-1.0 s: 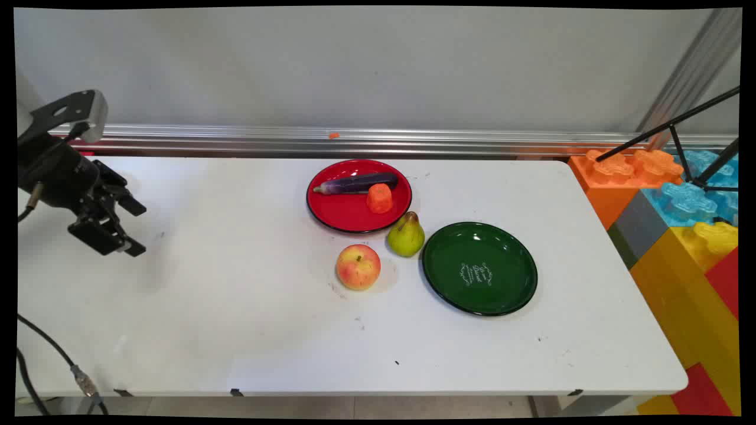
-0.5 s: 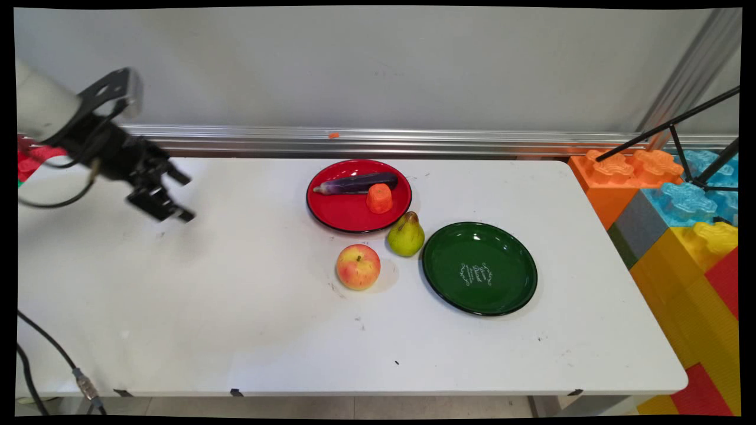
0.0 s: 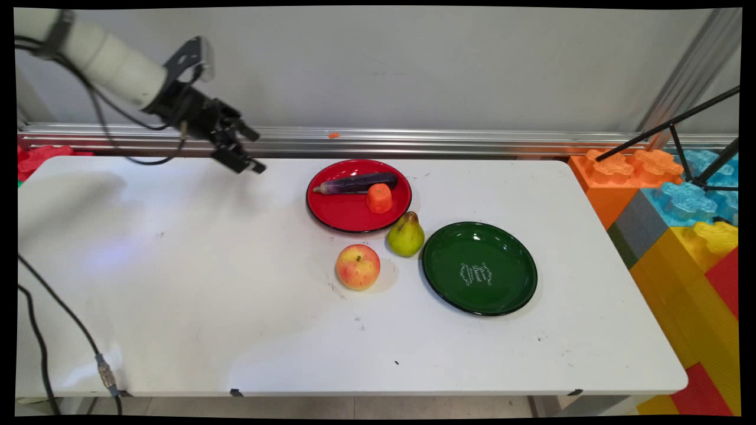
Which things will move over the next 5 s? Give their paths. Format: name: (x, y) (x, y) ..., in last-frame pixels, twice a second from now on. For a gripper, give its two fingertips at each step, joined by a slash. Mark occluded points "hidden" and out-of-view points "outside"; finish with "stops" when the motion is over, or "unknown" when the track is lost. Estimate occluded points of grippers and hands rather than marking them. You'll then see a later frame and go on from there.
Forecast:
purple eggplant: (357, 184) (357, 184) (357, 184) (357, 184) (357, 184) (358, 183) (360, 178) (361, 157) (367, 132) (373, 142) (376, 187)
black robot gripper: (262, 169)/(257, 137) (300, 165)/(298, 136) (326, 174)/(326, 145) (334, 187)/(336, 158) (337, 194)/(340, 165) (342, 191)/(343, 174) (342, 184)/(343, 172) (340, 164)/(341, 152) (340, 141)/(343, 129) (340, 155)/(344, 141) (339, 198)/(343, 183)

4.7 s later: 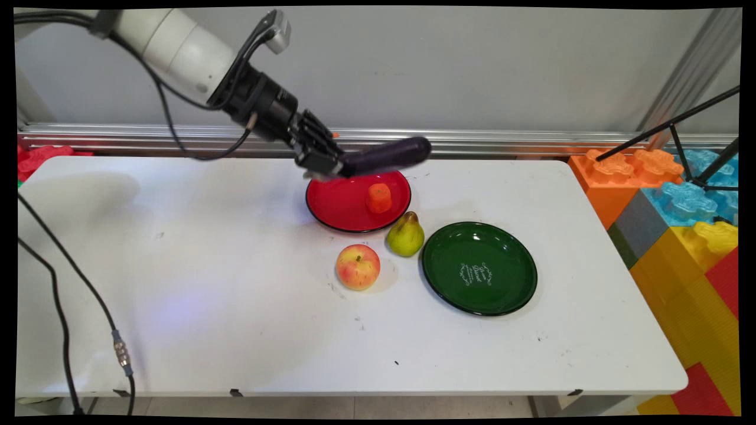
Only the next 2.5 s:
purple eggplant: (376, 159) (376, 210) (370, 260) (365, 308) (364, 318) (364, 323)
black robot gripper: (340, 172)/(344, 158) (338, 220)/(343, 205) (336, 271)/(340, 255) (334, 320)/(338, 303) (337, 331)/(339, 314) (338, 338)/(339, 320)

